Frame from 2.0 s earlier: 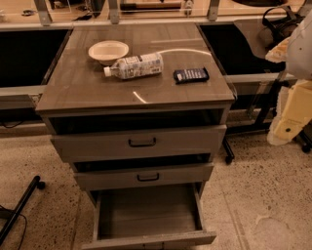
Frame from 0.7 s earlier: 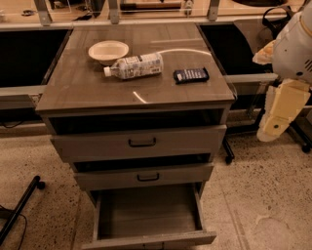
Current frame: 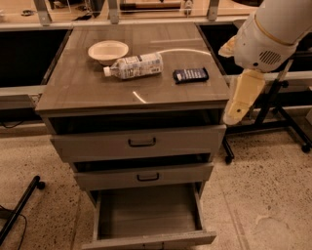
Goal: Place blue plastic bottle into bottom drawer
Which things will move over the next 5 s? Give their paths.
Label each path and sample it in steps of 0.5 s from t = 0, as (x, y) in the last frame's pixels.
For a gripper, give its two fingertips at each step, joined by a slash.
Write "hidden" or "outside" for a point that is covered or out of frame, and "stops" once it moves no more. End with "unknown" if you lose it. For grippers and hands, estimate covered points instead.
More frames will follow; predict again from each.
robot gripper with yellow fingers: (229, 121)/(221, 53) (204, 112)/(199, 51) (195, 109)/(189, 52) (187, 102)/(182, 48) (178, 94)/(174, 43) (165, 93)/(161, 44) (155, 92)/(152, 44) (147, 91)/(144, 45) (143, 91)/(139, 47) (140, 92)/(136, 49) (137, 93)/(132, 51)

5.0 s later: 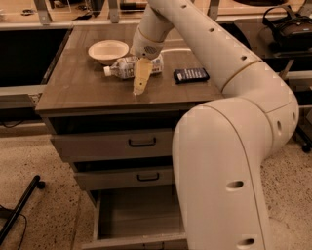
clear plastic bottle with white cap: (135, 67) (133, 71) (132, 75) (133, 72) (135, 73) (141, 87) (142, 91) (148, 107) (153, 127) (155, 140) (155, 147)
robot gripper with yellow fingers: (137, 93)/(132, 51) (136, 89)/(132, 57) (135, 86)/(132, 62) (137, 84)/(133, 60) (140, 86)/(136, 60) (145, 101)/(140, 73) (146, 105)/(142, 77) (152, 122)/(147, 93) (156, 141)/(151, 113) (158, 154)/(153, 127) (158, 162)/(153, 135)

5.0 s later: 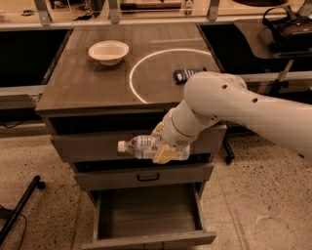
clear plastic bottle with white cap: (155, 147) (155, 156) (155, 171) (152, 182) (150, 192) (151, 199) (153, 206) (158, 213) (161, 217) (159, 215) (156, 213)
robot gripper with yellow fingers: (158, 162)/(153, 135) (157, 170)/(153, 144) (156, 185)/(153, 160) (153, 195)/(152, 171) (150, 203)/(150, 180) (151, 210)/(152, 187) (152, 217)/(155, 194) (156, 223)/(160, 201) (159, 226)/(163, 206) (157, 224)/(161, 205) (155, 221)/(158, 203)

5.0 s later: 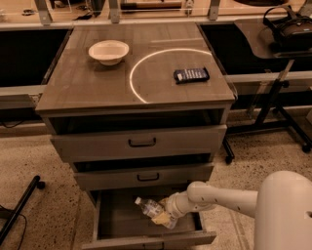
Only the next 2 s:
robot gripper with yellow fingers: (155, 221)/(158, 203) (154, 219)/(158, 202) (153, 216)/(158, 201) (151, 217)/(158, 199) (148, 223)/(160, 194)

